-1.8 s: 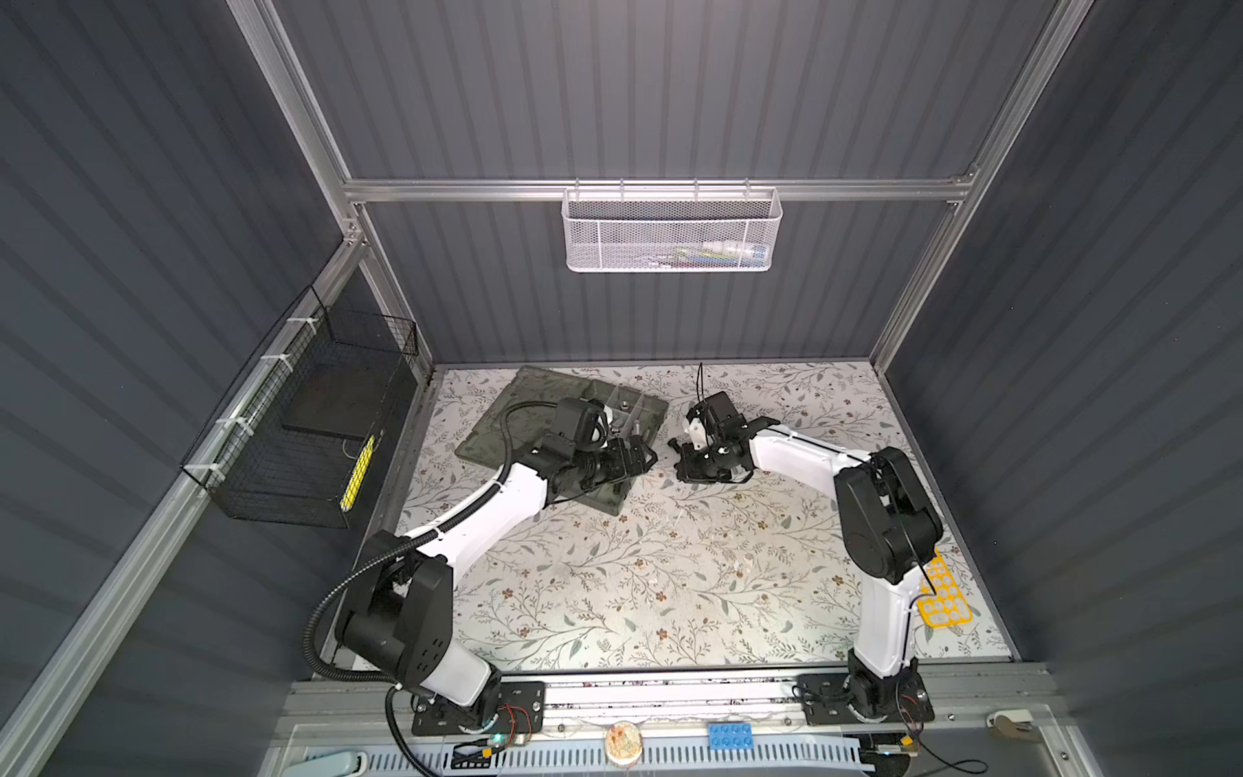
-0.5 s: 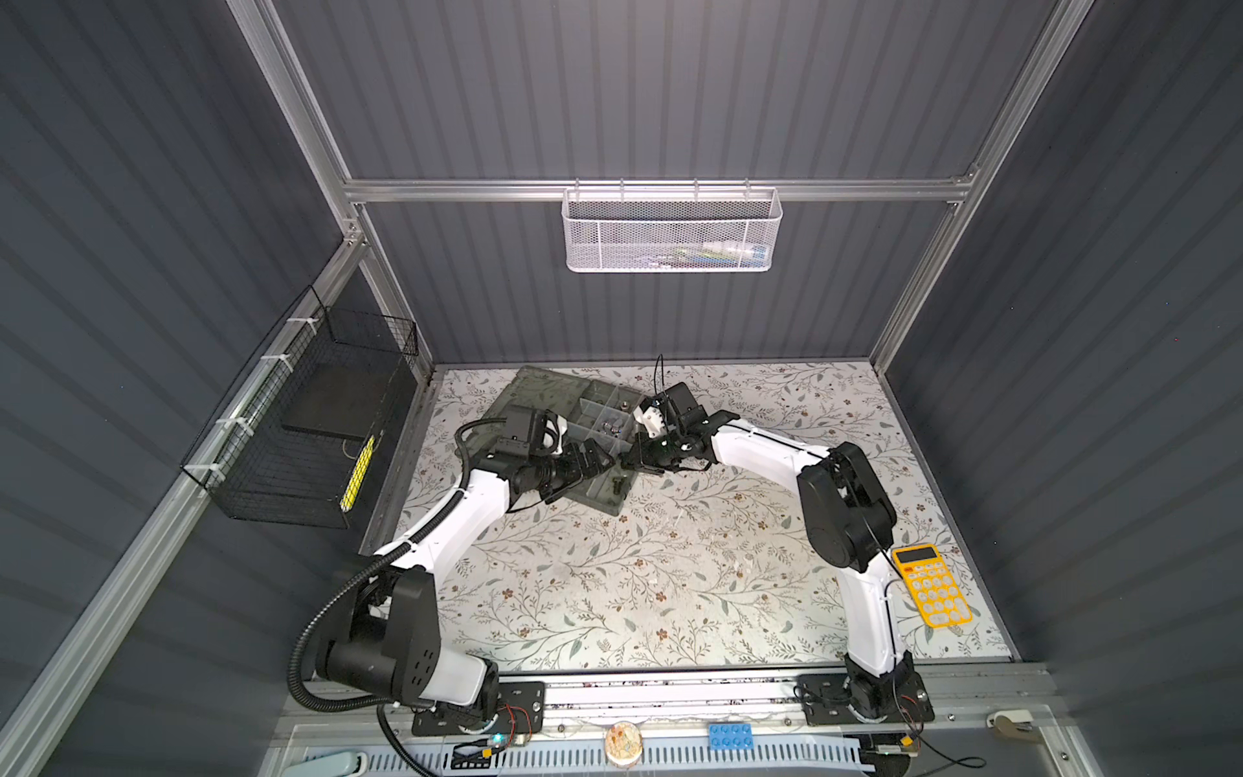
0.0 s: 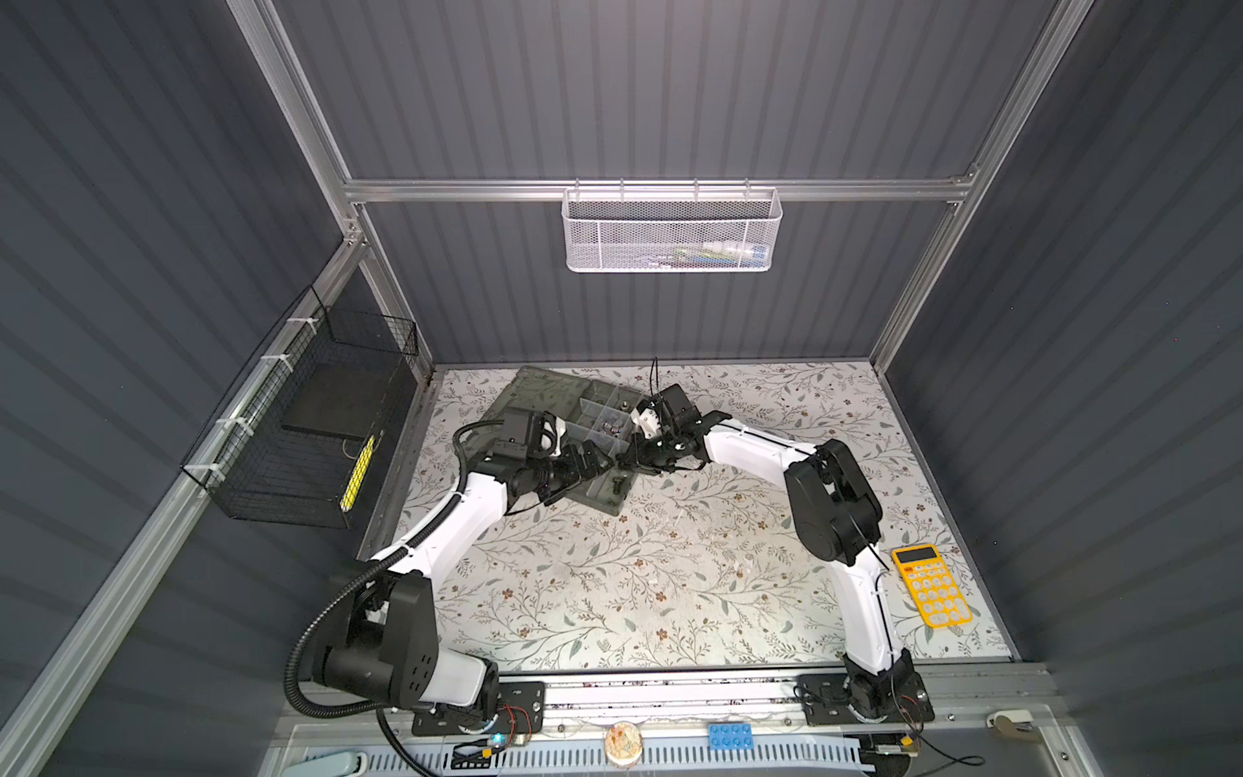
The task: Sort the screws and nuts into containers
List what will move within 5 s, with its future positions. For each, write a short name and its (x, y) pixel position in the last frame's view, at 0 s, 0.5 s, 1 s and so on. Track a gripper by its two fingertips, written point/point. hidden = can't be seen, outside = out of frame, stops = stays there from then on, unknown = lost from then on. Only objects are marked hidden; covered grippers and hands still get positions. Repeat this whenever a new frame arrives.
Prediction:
robot's left gripper: (576, 484)/(612, 464) (576, 487)/(612, 466) (575, 485)/(611, 464) (579, 468)/(614, 448) (614, 455)/(647, 434) (621, 465)/(654, 444) (620, 466)/(653, 445) (619, 468)/(652, 448) (617, 470)/(650, 449) (612, 474)/(647, 454) (590, 463)/(625, 442)
robot's right gripper: (618, 467)/(624, 468) (617, 466)/(627, 468) (617, 444)/(636, 446) (649, 423)/(684, 430) (680, 418)/(710, 425) (667, 434)/(685, 436) (668, 445)/(682, 446) (672, 449)/(679, 450) (678, 464)/(683, 464) (674, 456)/(679, 457) (661, 453)/(665, 454)

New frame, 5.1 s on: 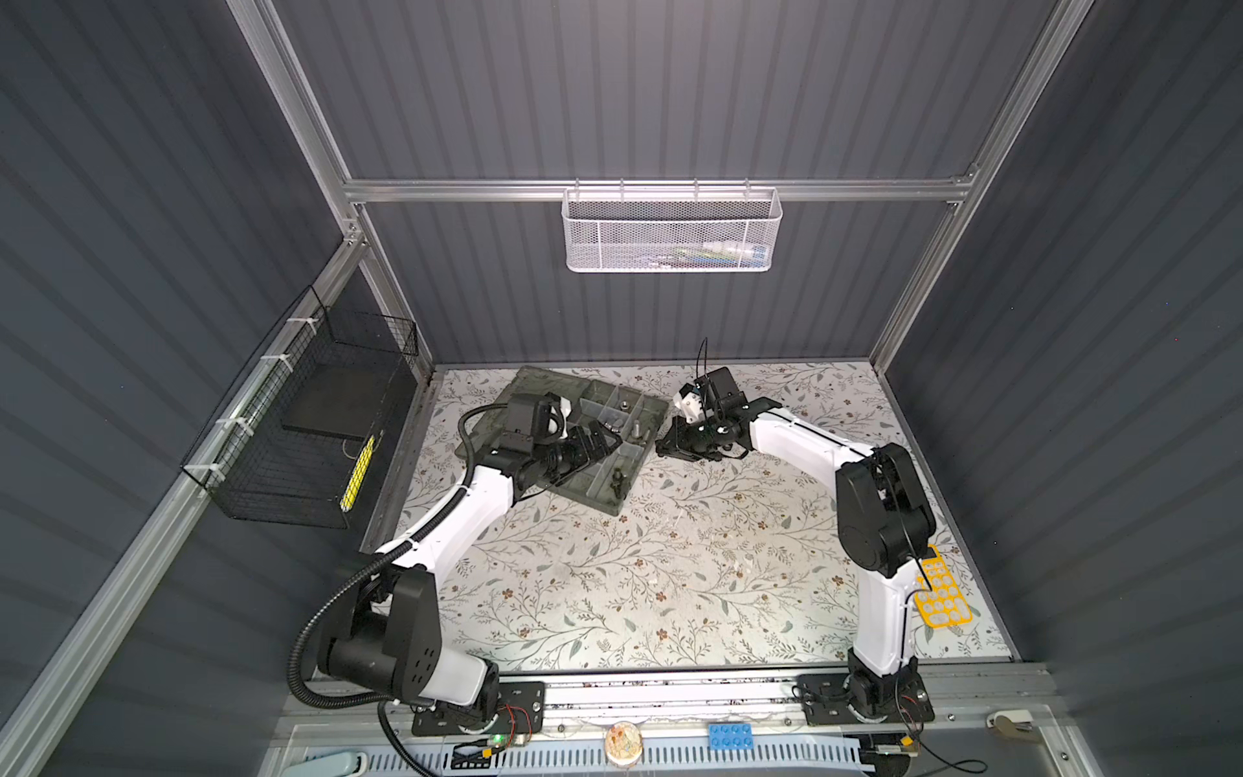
black screw: (660, 449) (641, 456) (625, 462) (618, 467) (615, 469) (614, 470) hidden hidden hidden hidden hidden
robot's left gripper: (588, 463)/(622, 441) (581, 473)/(615, 451) (579, 479)/(612, 457) (578, 483)/(612, 460) (574, 478)/(608, 456) (577, 469)/(612, 447) (618, 459)/(655, 444) (631, 463)/(668, 449) stops
robot's right gripper: (657, 451)/(661, 452) (626, 453)/(630, 454) (622, 464)/(626, 466) (618, 463)/(627, 466) (617, 454)/(629, 459) (637, 427)/(668, 435) (694, 425)/(732, 436) (694, 445)/(721, 450) (691, 450)/(709, 452) stops

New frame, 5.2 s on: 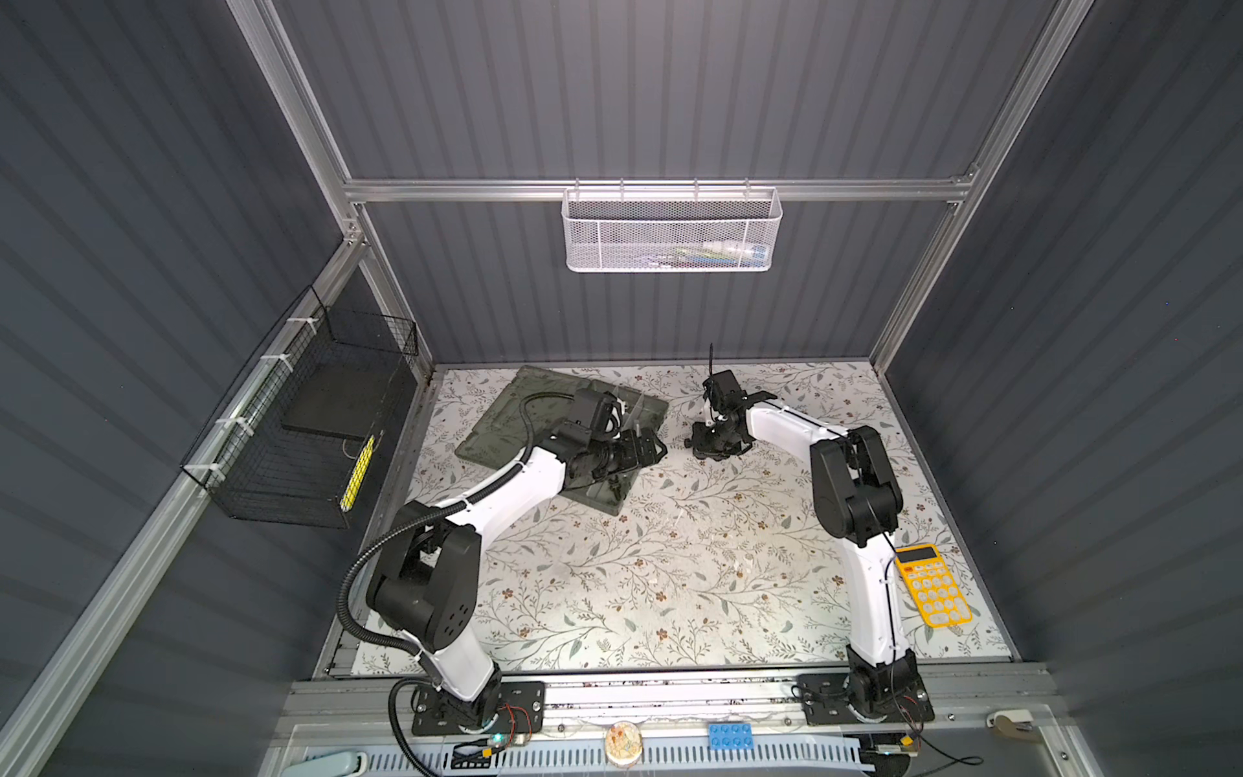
black screw: (697, 451) (702, 467) (695, 465) (668, 449) (643, 443) (632, 454) (623, 462) hidden hidden hidden hidden
robot's left gripper: (627, 464)/(667, 451) (628, 464)/(667, 450) (636, 459)/(672, 444) (603, 459)/(636, 440) (587, 474)/(617, 452) (583, 480)/(613, 458) (586, 481)/(616, 459) (631, 480)/(665, 463) stops
robot's right gripper: (694, 453)/(703, 454) (698, 468)/(707, 470) (694, 466)/(702, 468) (661, 442)/(670, 444) (629, 445)/(634, 446) (622, 452)/(628, 454) (640, 435)/(656, 440) (680, 431)/(698, 437) stops

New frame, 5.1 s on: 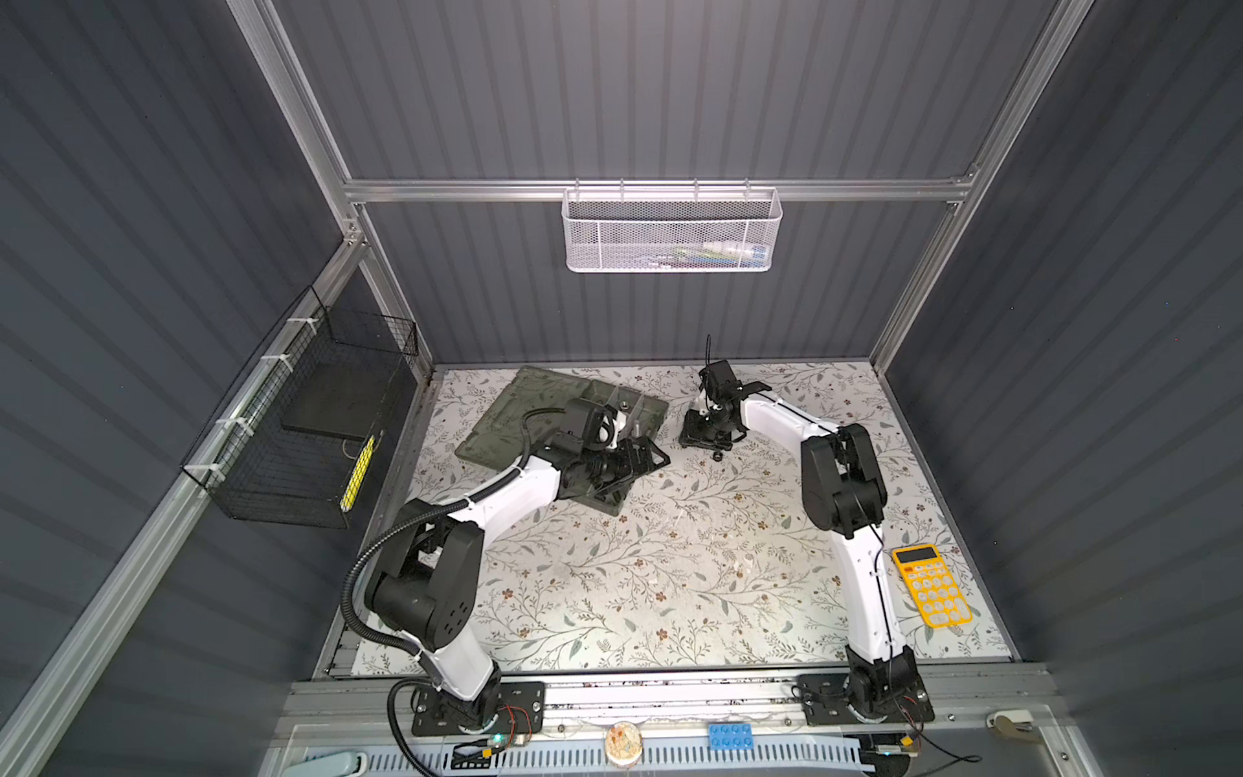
black screw: (686, 443) (686, 443) (687, 448) (684, 452) (669, 449) (645, 457) (621, 465) stops
robot's left gripper: (636, 478)/(670, 461) (635, 480)/(669, 463) (634, 476)/(668, 459) (633, 476)/(667, 459) (604, 469)/(635, 448) (584, 480)/(611, 456) (577, 486)/(602, 459) (577, 486)/(602, 460) (568, 478)/(597, 454) (577, 471)/(610, 449) (624, 448)/(665, 439)
robot's right gripper: (679, 441)/(696, 445) (681, 441)/(694, 444) (684, 448)/(697, 451) (685, 448)/(698, 452) (663, 447)/(676, 449) (623, 439)/(637, 441) (609, 466)/(623, 466) (608, 466)/(625, 466) (602, 457)/(636, 458) (634, 440)/(676, 441) (713, 439)/(756, 451)

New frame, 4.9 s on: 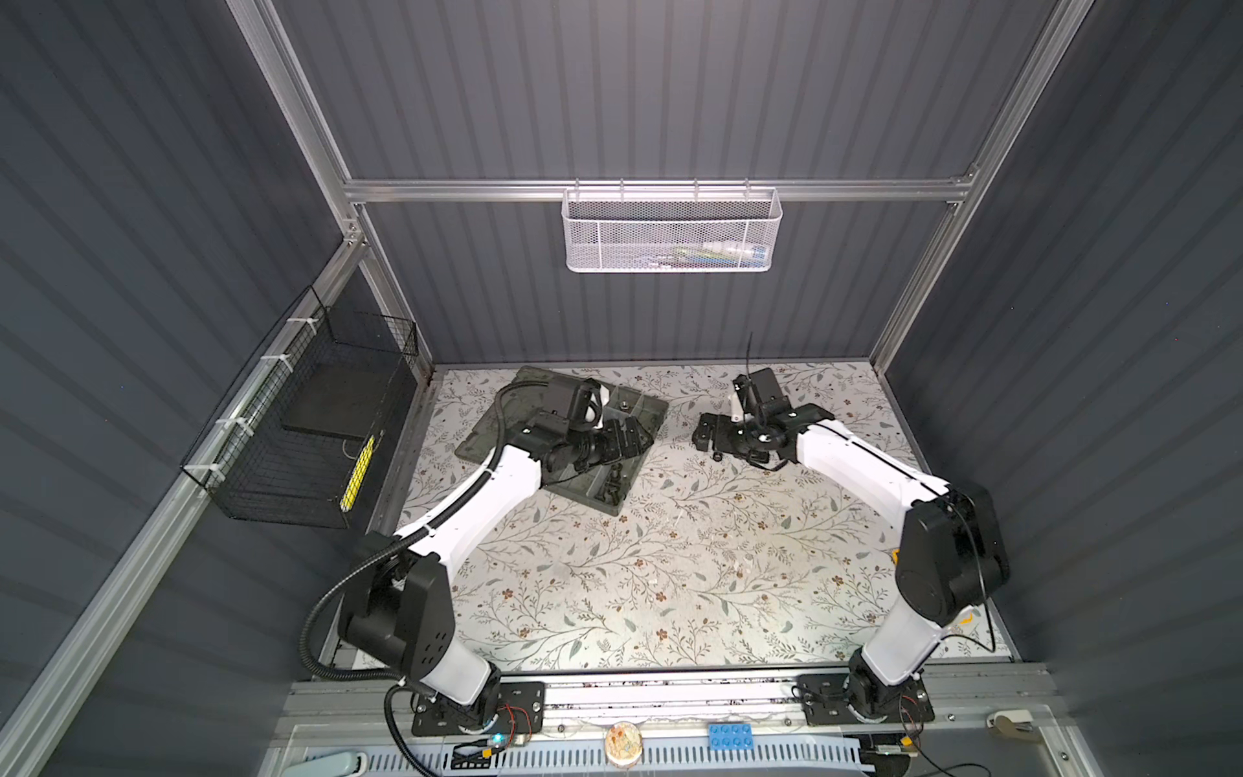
robot's left gripper: (612, 454)/(652, 441) (665, 446)/(708, 445) (687, 459)/(726, 465) (701, 456)/(730, 463) (708, 453)/(724, 458) (714, 454)/(723, 457) (721, 465)/(729, 466) (704, 477)/(713, 478) (675, 449)/(684, 448) (606, 456)/(616, 455) (572, 481)/(581, 479)
robot's right gripper: (692, 438)/(735, 447) (756, 449)/(797, 468) (776, 464)/(813, 490) (779, 461)/(813, 490) (777, 459)/(808, 488) (776, 461)/(805, 491) (774, 460)/(802, 490) (770, 457)/(796, 487) (733, 449)/(764, 472) (701, 459)/(734, 479) (697, 462)/(730, 481)

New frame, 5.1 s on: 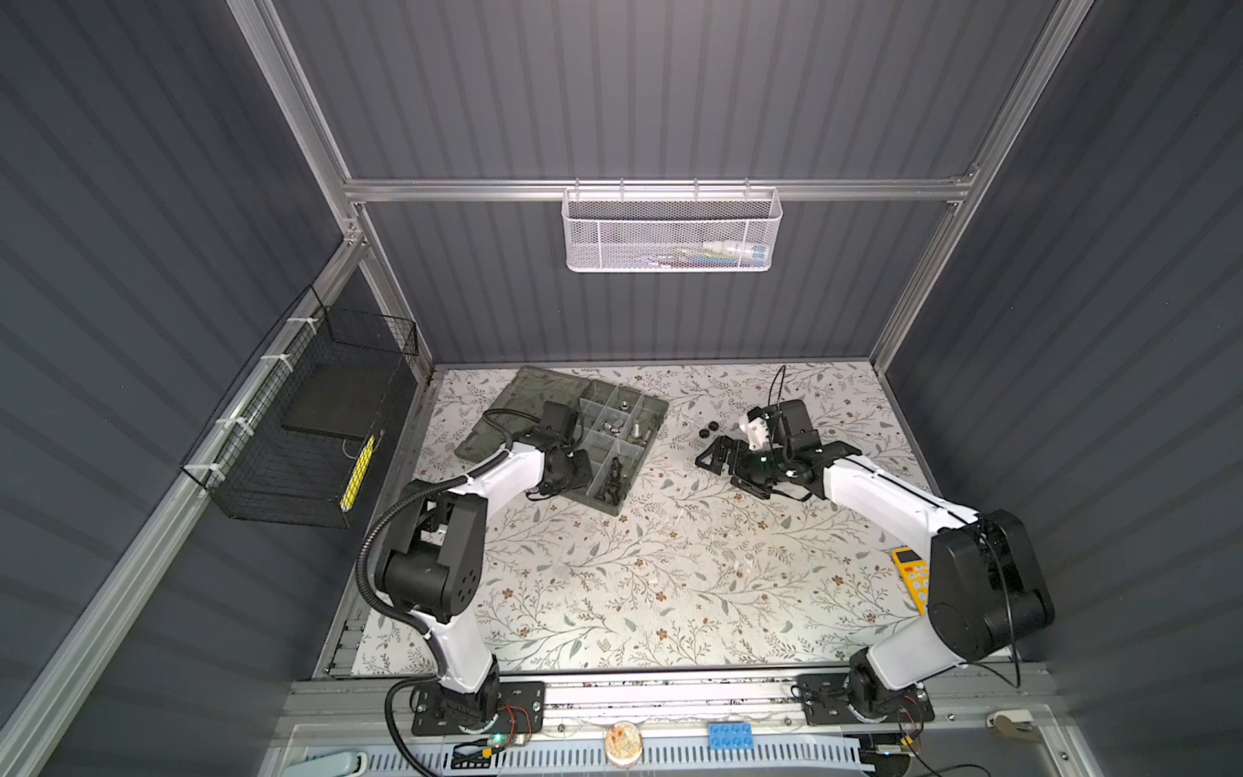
black nut: hidden hidden hidden hidden (726, 445) (726, 445) (727, 446) (731, 453) (745, 484) (755, 509) (755, 509)
robot's left gripper: (574, 483)/(583, 480) (575, 481)/(591, 476) (567, 479)/(594, 472) (576, 465)/(618, 451) (613, 472)/(650, 454) (644, 481)/(680, 463) stops
robot's right gripper: (697, 462)/(730, 481) (699, 462)/(733, 480) (706, 448)/(743, 464) (710, 435)/(750, 446) (715, 433)/(745, 435) (719, 443)/(742, 444) (720, 443)/(736, 443) (722, 446)/(731, 446) (723, 449)/(731, 449) (728, 462)/(751, 462) (741, 506)/(769, 508)

